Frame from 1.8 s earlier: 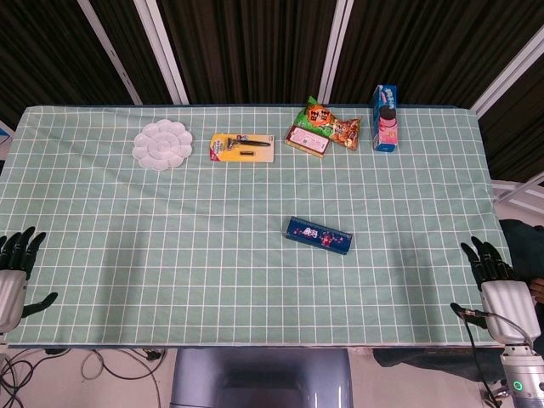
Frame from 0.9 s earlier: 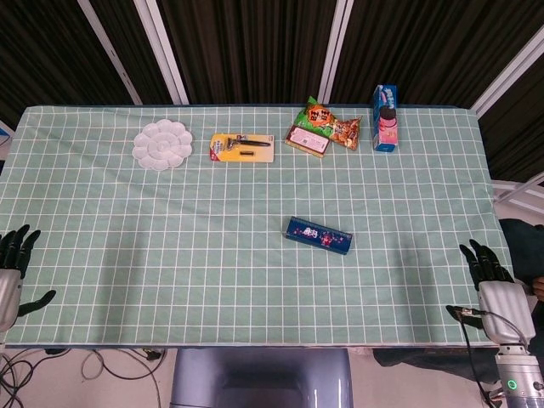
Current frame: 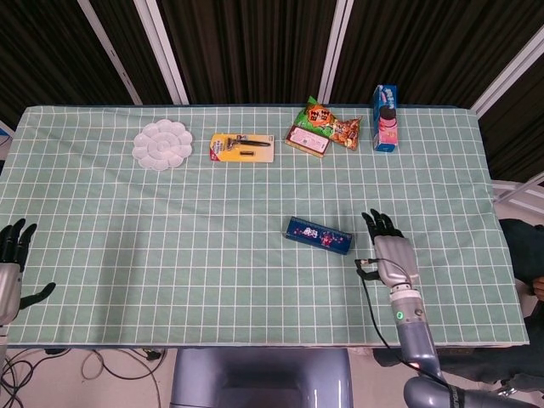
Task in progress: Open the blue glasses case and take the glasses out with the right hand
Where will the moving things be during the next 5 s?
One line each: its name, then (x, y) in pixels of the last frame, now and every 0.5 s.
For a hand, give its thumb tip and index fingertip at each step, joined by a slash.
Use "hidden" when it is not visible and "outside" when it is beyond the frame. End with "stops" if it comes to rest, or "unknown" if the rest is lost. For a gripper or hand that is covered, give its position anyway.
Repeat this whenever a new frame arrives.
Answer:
right hand: (357, 270)/(363, 213) (337, 258)/(343, 202) (338, 256)/(343, 201) (335, 250)/(341, 196) (326, 246)/(331, 202) (318, 245)/(318, 209) (310, 251)/(309, 210) (301, 256)/(299, 212) (296, 253)/(290, 215) (299, 248)/(292, 214) (299, 245)/(292, 217)

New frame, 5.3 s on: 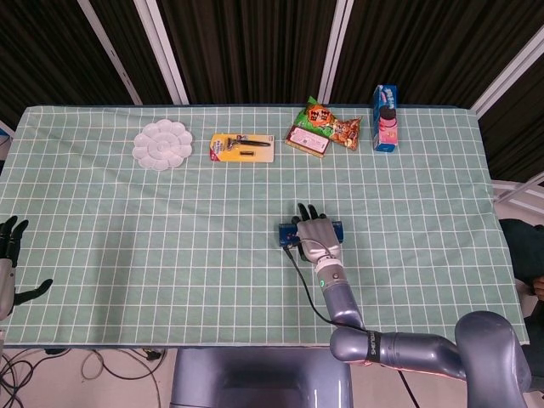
blue glasses case: (311, 235) (313, 235) (311, 228) (309, 221) (309, 222) (309, 223) (304, 229) (303, 242) (315, 252) (330, 254) (344, 254)
thin-framed glasses: hidden hidden hidden hidden hidden (310, 235) (309, 239) (314, 244) (326, 246) (336, 244) (345, 242)
right hand: (299, 245)/(293, 218) (302, 242)/(296, 218) (297, 227)/(291, 203) (294, 231)/(284, 201) (299, 253)/(289, 217) (303, 267)/(294, 232) (302, 275)/(293, 245) (319, 282)/(313, 257) (348, 280)/(343, 256) (362, 273)/(358, 248) (371, 265)/(369, 239)

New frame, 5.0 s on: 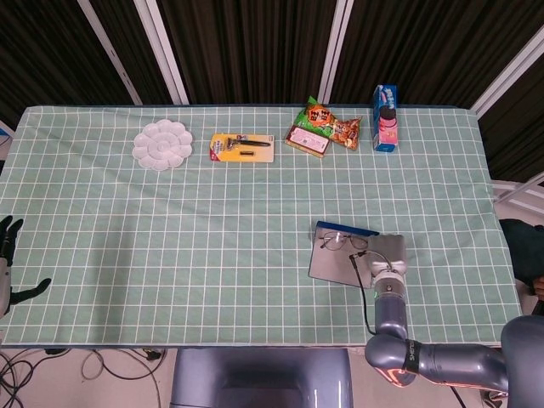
left hand: (49, 279)/(22, 220) (48, 279)/(20, 219) (47, 279)/(19, 219) (43, 277)/(17, 219) (39, 277)/(12, 219) stops
right hand: (371, 265)/(369, 239) (369, 259)/(366, 233) (360, 259)/(360, 218) (352, 247)/(353, 214) (348, 238)/(349, 214) (347, 235)/(348, 216) (346, 235)/(347, 219) (344, 235)/(346, 220) stops

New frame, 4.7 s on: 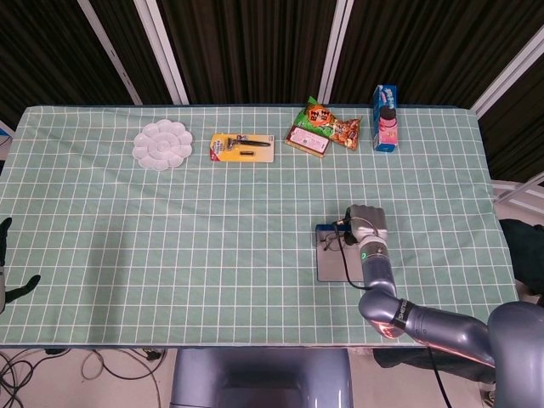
blue glasses case: (348, 253) (348, 254) (347, 255) (347, 255) (343, 252) (334, 248) (324, 244) (313, 240) (306, 237) (303, 233) (303, 230)
thin-framed glasses: (347, 241) (346, 242) (346, 243) (346, 243) (342, 241) (333, 236) (324, 232) (312, 228) (305, 226) (303, 224) (307, 229)
right hand: (346, 235)/(348, 223) (345, 236)/(347, 224) (344, 237)/(345, 224) (344, 237)/(345, 224) (341, 234)/(341, 221) (332, 230)/(330, 217) (323, 228)/(320, 213) (311, 225)/(308, 210) (304, 223)/(301, 207) (302, 220)/(299, 203) (303, 219)/(301, 201)

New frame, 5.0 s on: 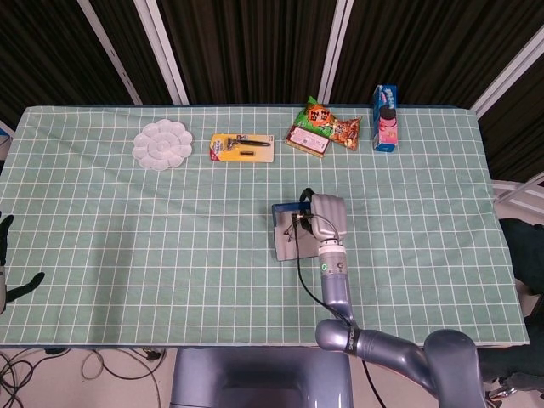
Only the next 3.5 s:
blue glasses case: (303, 230) (302, 232) (294, 233) (285, 234) (276, 233) stops
thin-framed glasses: (307, 229) (321, 263) stops
right hand: (303, 219)/(301, 201) (301, 220)/(298, 203) (291, 221)/(289, 204) (280, 221)/(278, 204) (267, 225)/(269, 190) (266, 231)/(270, 176) (308, 243)/(313, 184) (358, 258)/(365, 196)

